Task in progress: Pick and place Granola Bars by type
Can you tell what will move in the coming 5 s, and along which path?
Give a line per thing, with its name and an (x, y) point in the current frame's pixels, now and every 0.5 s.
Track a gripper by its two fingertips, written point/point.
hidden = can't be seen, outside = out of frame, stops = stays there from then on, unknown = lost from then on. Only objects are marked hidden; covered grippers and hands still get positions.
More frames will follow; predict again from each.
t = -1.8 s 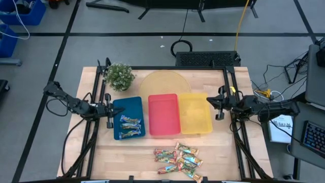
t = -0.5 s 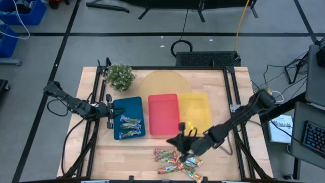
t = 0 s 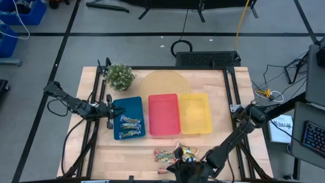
red-ended granola bar: (169, 169) (169, 169) (169, 169) (169, 169) (168, 170) (167, 170) (167, 163) (162, 135) (164, 117) stops
robot's right gripper: (166, 168)/(166, 168) (170, 167)/(170, 167) (175, 173)/(174, 165) (173, 174)/(171, 167) (172, 172)/(171, 166) (170, 169)/(170, 167) (170, 170)/(170, 168) (162, 127)/(162, 125) (165, 117)/(165, 115) stops

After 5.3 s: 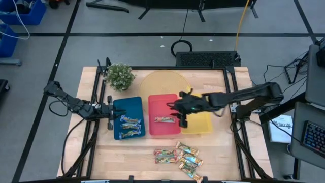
robot's right gripper: (170, 114)/(170, 109) (173, 140)/(174, 135) (167, 161)/(167, 156) (171, 168)/(170, 162) (170, 167)/(169, 161) (168, 165)/(167, 160) (167, 164)/(166, 159) (166, 164)/(165, 159) (168, 161)/(167, 156) (169, 162)/(168, 157) (167, 161)/(167, 159)

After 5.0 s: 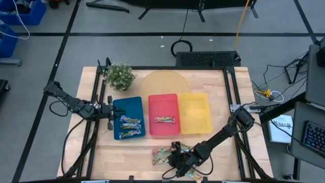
red-ended granola bar: (163, 160) (163, 138) (164, 115) (164, 104) (165, 109) stops
robot's right gripper: (167, 161)/(167, 159) (164, 155)/(164, 152) (167, 110)/(167, 108) (167, 102)/(167, 100) (165, 108)/(165, 106) (166, 110)/(166, 108) (166, 106)/(167, 100) (163, 131)/(162, 124) (161, 153)/(160, 145) (162, 155)/(161, 146) (164, 155)/(162, 146)

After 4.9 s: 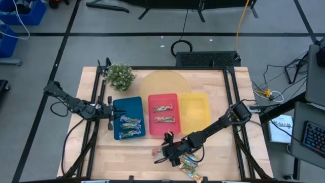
red-ended granola bar: (164, 151) (163, 154) (162, 156) (162, 155) (161, 131) (161, 111) stops
robot's right gripper: (164, 155)/(161, 146) (165, 156)/(163, 147) (166, 159)/(164, 152) (163, 154)/(162, 152) (157, 136)/(157, 133) (162, 109)/(162, 107) (163, 111)/(163, 109) (163, 112)/(164, 107) (176, 112)/(176, 109) (181, 144)/(181, 144) (184, 151)/(184, 151)

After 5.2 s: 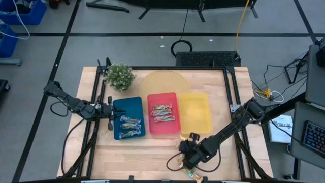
yellow-ended granola bar: (187, 149) (187, 149) (187, 147) (187, 138) (192, 118) (197, 110) (197, 113) stops
robot's right gripper: (183, 152)/(184, 149) (186, 152)/(187, 146) (184, 150)/(185, 147) (180, 150)/(180, 148) (193, 112)/(194, 111) (195, 112)/(195, 111) (196, 115)/(196, 112) (192, 113)/(193, 108) (188, 146)/(188, 143) (195, 164)/(195, 163) (193, 162)/(195, 154)

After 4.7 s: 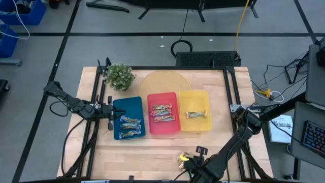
yellow-ended granola bar: (192, 159) (192, 159) (192, 159) (192, 155) (192, 138) (193, 110) (194, 106) stops
robot's right gripper: (192, 164)/(193, 162) (193, 162)/(195, 155) (196, 157)/(196, 151) (196, 155)/(196, 151) (190, 149)/(190, 146) (192, 110)/(192, 108) (193, 108)/(193, 106) (194, 108)/(194, 106) (195, 108)/(196, 104) (193, 114)/(193, 111) (190, 153)/(190, 148)

